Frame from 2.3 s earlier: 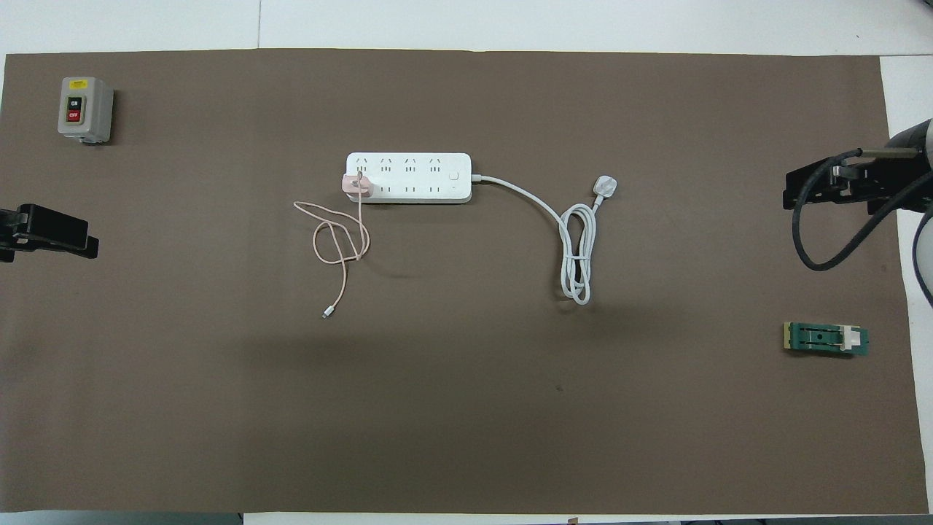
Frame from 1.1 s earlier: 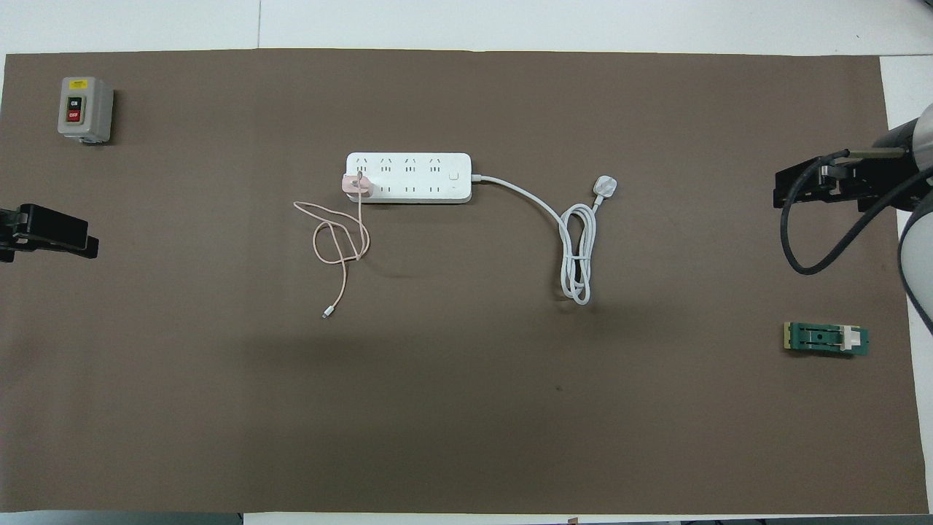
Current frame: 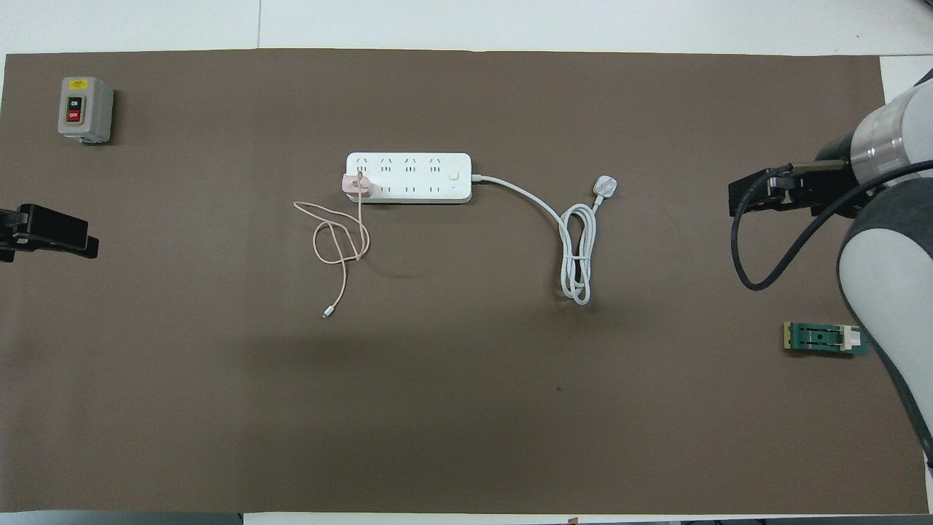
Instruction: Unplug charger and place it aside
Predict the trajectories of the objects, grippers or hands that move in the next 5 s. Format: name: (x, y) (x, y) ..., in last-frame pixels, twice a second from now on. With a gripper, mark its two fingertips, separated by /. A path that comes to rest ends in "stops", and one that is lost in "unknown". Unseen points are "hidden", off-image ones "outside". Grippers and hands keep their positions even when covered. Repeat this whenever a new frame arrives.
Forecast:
robot's right gripper: (808, 207)/(733, 207) (692, 213)/(632, 188) (611, 224)/(570, 175) (566, 224)/(541, 166) (545, 199)/(535, 136) (515, 190)/(514, 128) (516, 188)/(518, 129) (513, 205)/(508, 147) (511, 211)/(500, 159) (487, 203)/(474, 155) (462, 203)/(451, 155)

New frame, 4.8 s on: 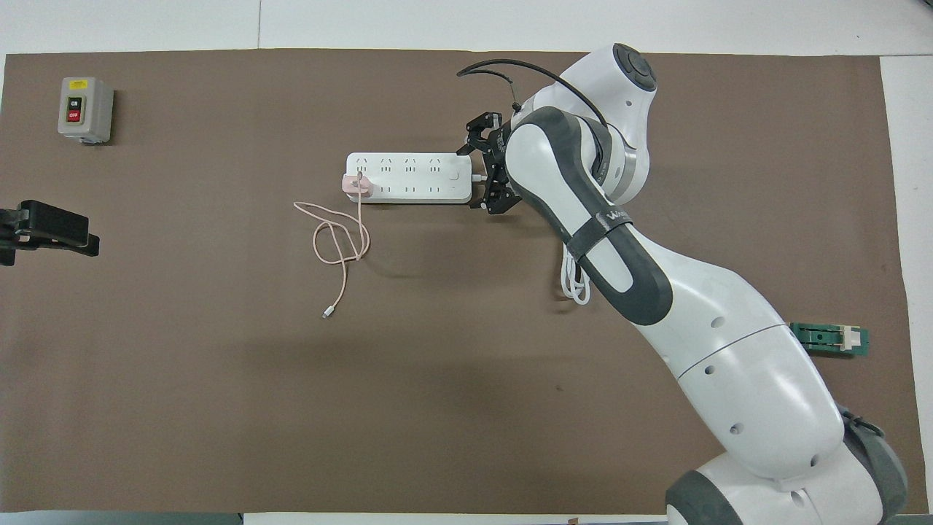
robot's left gripper: (88, 247)/(9, 255) (103, 214)/(34, 261) (190, 174)/(157, 236) (295, 134)/(288, 190) (329, 134)/(328, 187) (352, 140)/(355, 192) (352, 157)/(354, 208) (355, 162)/(358, 212) (359, 166)/(361, 211) (362, 178)/(363, 195) (363, 178)/(363, 195)
robot's right gripper: (474, 203)/(461, 156) (454, 199)/(447, 150) (453, 198)/(446, 150) stops

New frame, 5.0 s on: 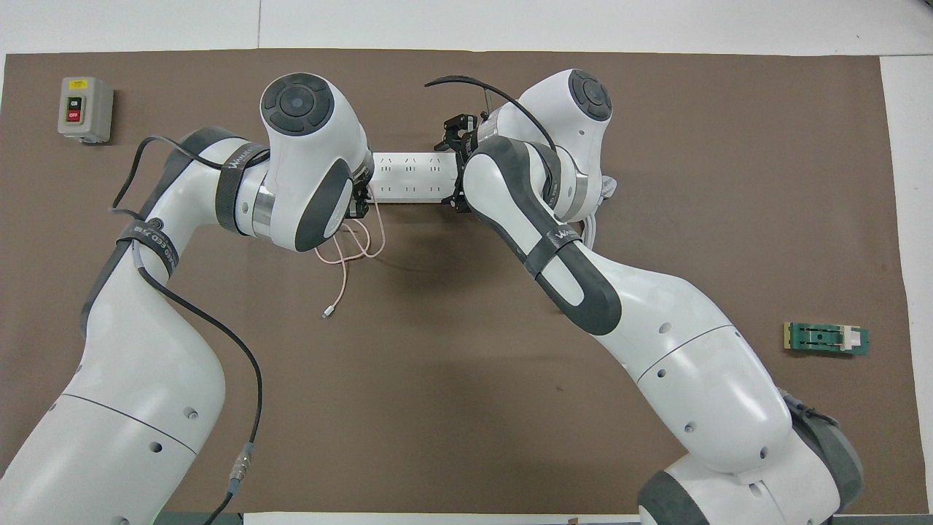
pink charger with cable: (356, 184) (352, 185) (331, 183) (250, 193) (190, 245) (211, 292) (215, 310) (200, 329) stops
robot's left gripper: (363, 178)/(363, 195) (355, 182)/(355, 200) (337, 177)/(332, 195) (267, 188)/(251, 201) (201, 254)/(181, 258) (214, 297)/(197, 301) (221, 314)/(205, 317) (196, 313)/(154, 321) (132, 278)/(79, 291) (50, 264)/outside (77, 260)/outside
robot's right gripper: (446, 199)/(439, 151) (445, 199)/(439, 151) (445, 198)/(439, 152) (453, 181)/(446, 130) (544, 161)/(514, 113) (694, 169)/(641, 143) (781, 195)/(710, 184) (848, 220)/(770, 213) (863, 238)/(783, 236) (887, 233)/(806, 233) (890, 231)/(807, 234)

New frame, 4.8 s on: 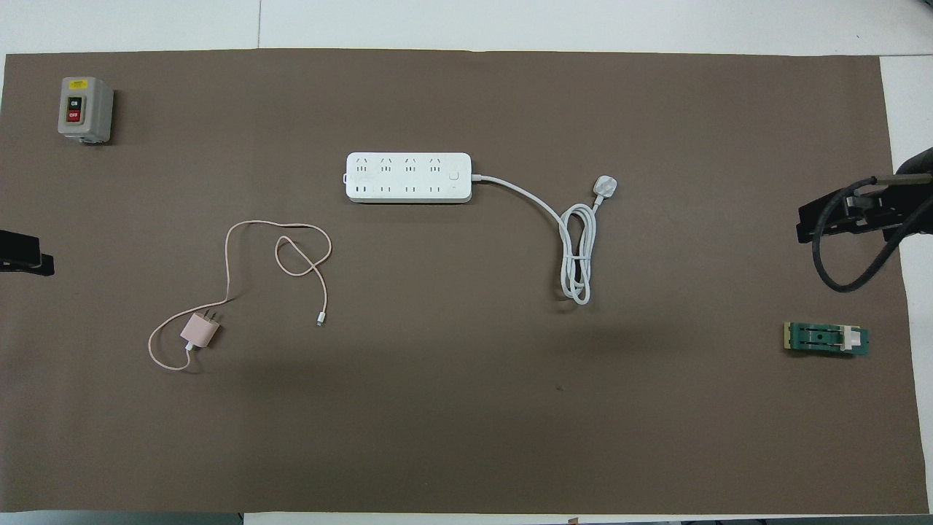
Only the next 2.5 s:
robot's left gripper: (41, 266)/outside (120, 250)/(39, 258) (139, 264)/(62, 271) (128, 252)/(49, 260) (136, 253)/(57, 256) (138, 253)/(61, 251)
robot's right gripper: (885, 232)/(804, 233) (891, 232)/(808, 234) (893, 232)/(811, 233) (915, 234)/(834, 232) stops

